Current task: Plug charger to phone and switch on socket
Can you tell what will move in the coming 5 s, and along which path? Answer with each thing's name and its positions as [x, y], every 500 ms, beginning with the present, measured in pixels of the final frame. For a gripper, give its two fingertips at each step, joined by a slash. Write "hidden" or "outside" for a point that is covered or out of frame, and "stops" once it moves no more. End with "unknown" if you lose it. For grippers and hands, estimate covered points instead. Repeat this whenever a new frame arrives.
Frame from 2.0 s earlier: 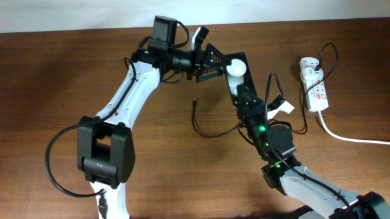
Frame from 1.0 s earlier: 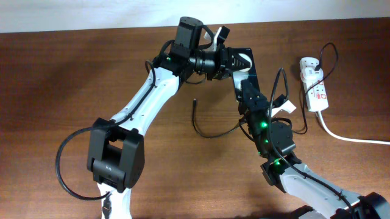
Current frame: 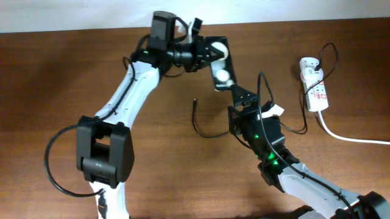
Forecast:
black Galaxy phone: [221, 64] [160, 58] [129, 60] [119, 64] [127, 68] [134, 73] [144, 76] [164, 70] [189, 61] [199, 63] [199, 61]
black charger cable: [274, 109] [274, 109] [274, 109] [274, 109] [275, 107] [275, 104] [277, 103] [282, 108] [276, 111] stops
robot's left gripper: [224, 55]/[225, 55] [158, 49]/[158, 48] [134, 54]/[134, 54] [118, 55]/[118, 55] [120, 60]/[120, 60] [122, 62]/[122, 62] [146, 68]/[147, 68] [170, 62]/[170, 62] [200, 55]/[200, 54] [203, 53]/[203, 53] [203, 52]/[203, 52]
robot's right gripper: [234, 87]/[230, 106] [205, 127]/[220, 136] [202, 100]/[230, 103] [185, 104]/[199, 105] [189, 108]/[194, 109] [189, 109]/[189, 109] [206, 80]/[206, 80] [226, 109]/[226, 109] [201, 115]/[201, 115] [198, 109]/[198, 109] [197, 106]/[197, 106]

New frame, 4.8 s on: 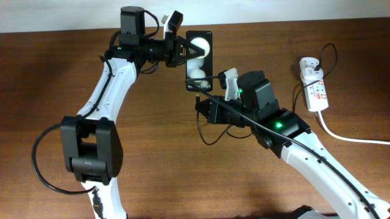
black Galaxy phone: [199, 61] [199, 61] [198, 60] [197, 60] [198, 61] [199, 61] [194, 73] [188, 90] [185, 106] [185, 108] [184, 110]
black charger cable: [275, 109] [275, 108] [275, 108] [275, 108] [275, 108] [275, 108] [275, 110] [273, 114] [272, 117] stops
robot's left gripper: [203, 52]/[203, 52] [203, 52]/[203, 52] [202, 52]/[202, 52] [202, 52]/[202, 51] [203, 52]/[203, 52] [204, 52]/[204, 51] [203, 56]/[203, 56] [185, 94]/[186, 94] [185, 98]/[185, 98] [187, 103]/[188, 103] [187, 106]/[187, 105]
robot's right gripper: [197, 107]/[198, 107] [198, 106]/[198, 106] [199, 104]/[199, 104] [198, 104]/[199, 104] [198, 103]/[199, 103] [201, 101]/[202, 101] [205, 111]/[212, 111] [208, 111]/[216, 111] [208, 111]/[217, 111] stops

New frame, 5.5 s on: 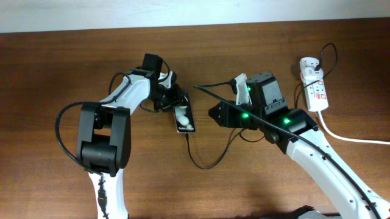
robot's left gripper: [180, 107]/[187, 105] [173, 107]/[189, 101] [144, 75]/[164, 67] [115, 51]/[147, 44] stops
robot's right gripper: [210, 113]/[219, 113] [210, 113]/[219, 113] [213, 118]/[221, 118] [332, 73]/[332, 73] [340, 78]/[340, 78] [328, 82]/[328, 82] [322, 79]/[322, 79] [318, 82]/[318, 82] [321, 80]/[322, 80] [319, 80]/[319, 80] [318, 82]/[318, 82]

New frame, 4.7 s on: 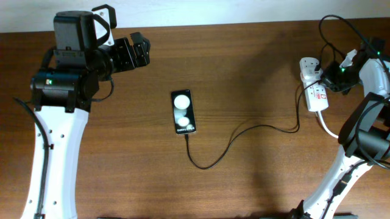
robot's left gripper: [115, 51]/[147, 44] [115, 51]/[147, 44] [115, 51]/[147, 44] [115, 51]/[147, 44] [115, 51]/[147, 44] [115, 51]/[147, 44] [115, 51]/[147, 44] [115, 51]/[147, 44] [115, 51]/[147, 44] [111, 76]/[144, 71] [112, 118]/[146, 125]
robot's right gripper: [318, 82]/[318, 82] [320, 79]/[320, 79] [319, 81]/[319, 81] [314, 87]/[314, 87] [329, 63]/[330, 64] [264, 113]/[296, 104] [269, 119]/[304, 108] [261, 135]/[292, 126] stops

